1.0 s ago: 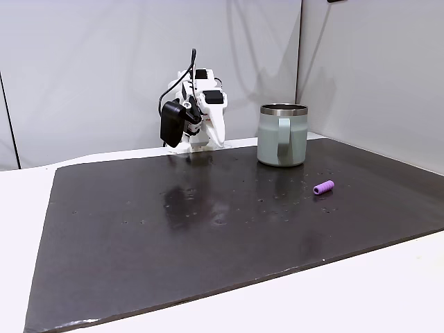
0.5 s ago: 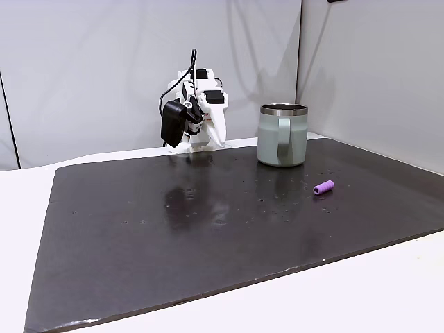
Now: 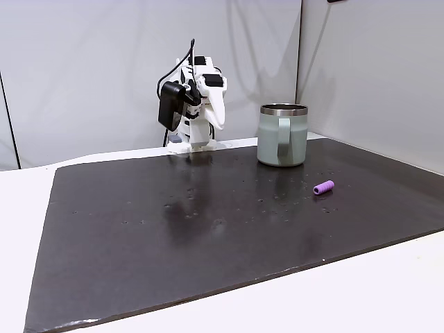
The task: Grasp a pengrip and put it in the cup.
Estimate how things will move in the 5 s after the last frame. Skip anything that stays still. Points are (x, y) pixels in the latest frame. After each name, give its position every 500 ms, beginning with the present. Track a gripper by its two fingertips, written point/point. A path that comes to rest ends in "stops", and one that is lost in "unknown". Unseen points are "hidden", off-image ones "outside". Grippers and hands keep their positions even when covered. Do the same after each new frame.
purple pen grip: (323, 187) (323, 187) (323, 187) (323, 187) (323, 187) (323, 187) (323, 187) (323, 187) (320, 186) (315, 185) (310, 183)
white robot gripper: (220, 129)/(223, 126) (234, 98)/(237, 94) (259, 82)/(263, 78) (282, 101)/(287, 97) (303, 121)/(311, 118) (315, 145)/(335, 141) (319, 160)/(343, 157) (317, 169)/(341, 170) (314, 174)/(334, 176) (310, 179)/(325, 181) (307, 183)/(316, 186)

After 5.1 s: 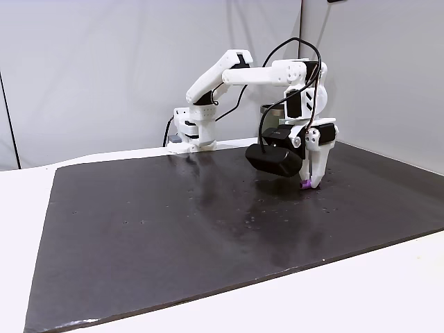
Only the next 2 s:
purple pen grip: (309, 183) (311, 142) (313, 101) (302, 76) (289, 83)
white robot gripper: (306, 184)/(314, 187) (307, 143)/(317, 145) (309, 102)/(319, 103) (298, 76)/(307, 78) (285, 84)/(294, 84)

